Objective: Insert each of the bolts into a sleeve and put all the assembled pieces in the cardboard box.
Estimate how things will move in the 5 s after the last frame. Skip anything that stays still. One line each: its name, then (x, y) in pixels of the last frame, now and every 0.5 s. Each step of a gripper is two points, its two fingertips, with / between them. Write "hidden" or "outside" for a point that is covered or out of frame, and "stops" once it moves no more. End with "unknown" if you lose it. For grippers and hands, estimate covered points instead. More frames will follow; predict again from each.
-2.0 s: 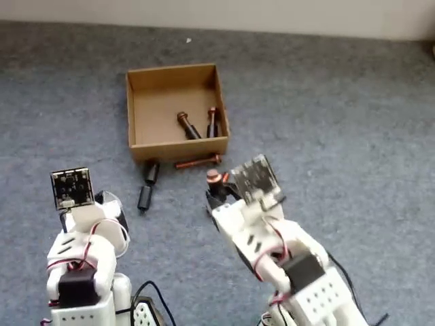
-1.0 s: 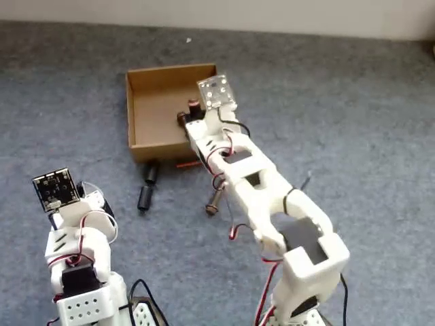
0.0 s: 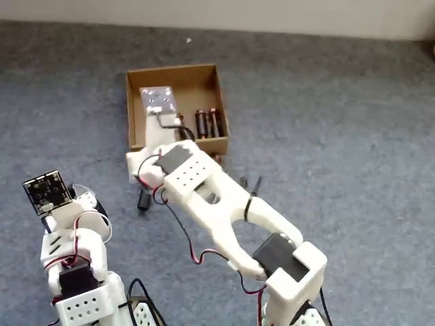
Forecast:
bolt with black sleeve: (216, 126) (216, 126) (216, 126) (216, 126) (216, 126) (216, 126) (216, 126) (216, 126) (216, 123) (216, 119) (216, 115)
left gripper: (72, 185)/(77, 186) (66, 187)/(71, 187) (66, 187)/(71, 187) (66, 187)/(72, 187) (85, 185)/(91, 184) (122, 186)/(131, 185) (150, 185)/(161, 192) (178, 174)/(186, 190) (195, 159)/(202, 175) (200, 156)/(205, 168) (198, 151)/(201, 159)
right gripper: (143, 175)/(162, 175) (137, 198)/(155, 197) (139, 200)/(153, 197) (159, 198)/(171, 195) (214, 198)/(226, 195) (263, 201)/(275, 201) (281, 196)/(293, 198) (288, 194)/(299, 197) (290, 193)/(301, 196) stops

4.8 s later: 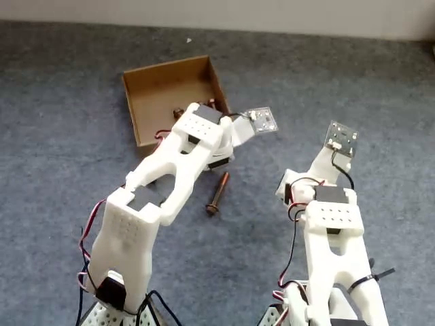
black sleeve: hidden hidden hidden (237, 186) (212, 197) (201, 199) (195, 199) (188, 198) (189, 192) (221, 190) (224, 173)
copper bolt: hidden hidden hidden (178, 147) (173, 151) (173, 159) (175, 167) (178, 175) (187, 184) (220, 186) (223, 169)
left gripper: (202, 156)/(205, 164) (191, 144)/(195, 151) (179, 145)/(185, 149) (173, 145)/(181, 146) (166, 144)/(179, 145) (166, 150)/(179, 151) (167, 158)/(181, 159) (169, 166)/(183, 167) (168, 174)/(193, 179) (118, 176)/(147, 171) (104, 190)/(131, 182)
right gripper: (290, 193)/(302, 196) (290, 188)/(302, 191) (277, 185)/(290, 188) (237, 183)/(250, 179) (203, 196)/(217, 188) (192, 199)/(206, 189) (186, 197)/(199, 186) (180, 196)/(192, 184) (182, 191)/(196, 180) (212, 186)/(228, 178) (213, 172)/(230, 165)

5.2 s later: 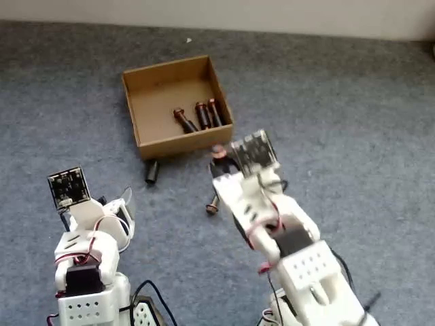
black sleeve: (221, 165) (205, 140) (189, 114) (168, 126) (160, 138) (159, 140) hidden hidden (159, 140) stops
black sleeve: (152, 172) (152, 172) (152, 172) (152, 172) (152, 172) (152, 172) hidden hidden (210, 183) (242, 217) (245, 223)
copper bolt: (220, 161) (204, 137) (189, 113) (171, 128) (162, 139) (160, 141) hidden hidden (160, 141) stops
left gripper: (103, 197)/(129, 188) (103, 197)/(129, 188) (102, 197)/(129, 188) (102, 197)/(128, 188) (87, 197)/(113, 184) (83, 197)/(109, 183) stops
right gripper: (211, 165)/(227, 159) (196, 139)/(211, 134) (180, 114)/(196, 110) (184, 109)/(204, 107) (184, 142)/(205, 140) (149, 171)/(168, 168) (148, 175)/(166, 172) (171, 177)/(185, 173) (205, 184)/(217, 181) (237, 218)/(248, 216) (240, 224)/(251, 222)

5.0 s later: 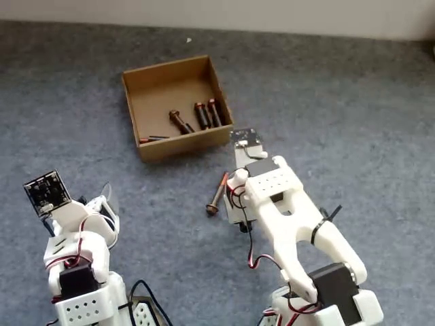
black sleeve: (245, 223) (250, 234) hidden hidden hidden hidden hidden hidden hidden hidden hidden
copper bolt: (217, 194) (217, 194) (217, 194) (217, 194) (217, 194) (217, 194) (217, 193) (214, 192) (206, 185) (180, 179) (157, 186)
left gripper: (83, 197)/(109, 183) (83, 197)/(109, 183) (97, 195)/(125, 186) (113, 193)/(142, 189) (134, 192)/(165, 195) (166, 189)/(193, 198) (196, 186)/(217, 199) (203, 188)/(216, 195) (201, 184)/(209, 187) (175, 181)/(184, 179) (152, 190)/(162, 181)
right gripper: (240, 224)/(251, 222) (244, 236)/(257, 234) (259, 230)/(271, 229) (272, 224)/(284, 224) (279, 220)/(291, 221) (285, 217)/(297, 219) (289, 215)/(301, 217) stops

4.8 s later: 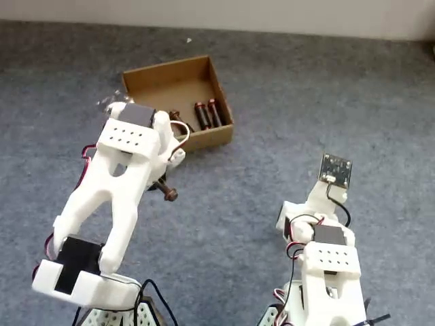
copper bolt: (156, 183) (158, 190) (155, 200) (152, 206) (152, 206) (152, 206) (152, 206) (153, 205) hidden hidden hidden
left gripper: (152, 187)/(160, 181) (152, 193)/(163, 183) (151, 195)/(171, 178) (148, 192)/(178, 181) (141, 186)/(167, 198) (142, 186)/(151, 215) (148, 193)/(149, 220) (155, 199)/(153, 214) (153, 199)/(153, 207) (150, 188)/(152, 194) (148, 172)/(154, 175)
right gripper: (289, 215)/(301, 217) (289, 215)/(301, 217) (289, 215)/(301, 217) (289, 215)/(301, 217) (289, 215)/(301, 217) (289, 215)/(301, 217) (289, 215)/(301, 217) (289, 215)/(301, 217) (289, 215)/(301, 217) (276, 207)/(289, 209) (255, 194)/(269, 194)

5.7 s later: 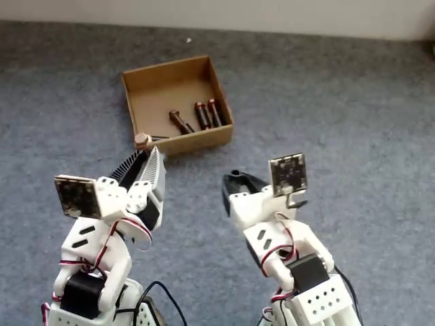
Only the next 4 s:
black sleeve: (235, 181) (208, 187) (203, 188) (201, 187) (205, 185) (210, 183) (215, 181) (223, 181) (227, 181)
copper bolt: (152, 153) (169, 150) (180, 156) (184, 161) (194, 166) (205, 172) (215, 178) (223, 178) (227, 178)
left gripper: (145, 150)/(156, 147) (158, 146)/(170, 142) (170, 151)/(183, 148) (175, 156)/(188, 153) (170, 166)/(194, 168) (163, 177)/(200, 186) (156, 189)/(207, 204) (142, 201)/(162, 207) (136, 201)/(144, 202)
right gripper: (225, 177)/(241, 173) (197, 185)/(212, 177) (191, 187)/(206, 176) (191, 188)/(205, 175) (196, 185)/(210, 173) (200, 180)/(216, 170) (205, 176)/(223, 166) (213, 177)/(231, 170) (217, 179)/(235, 172)

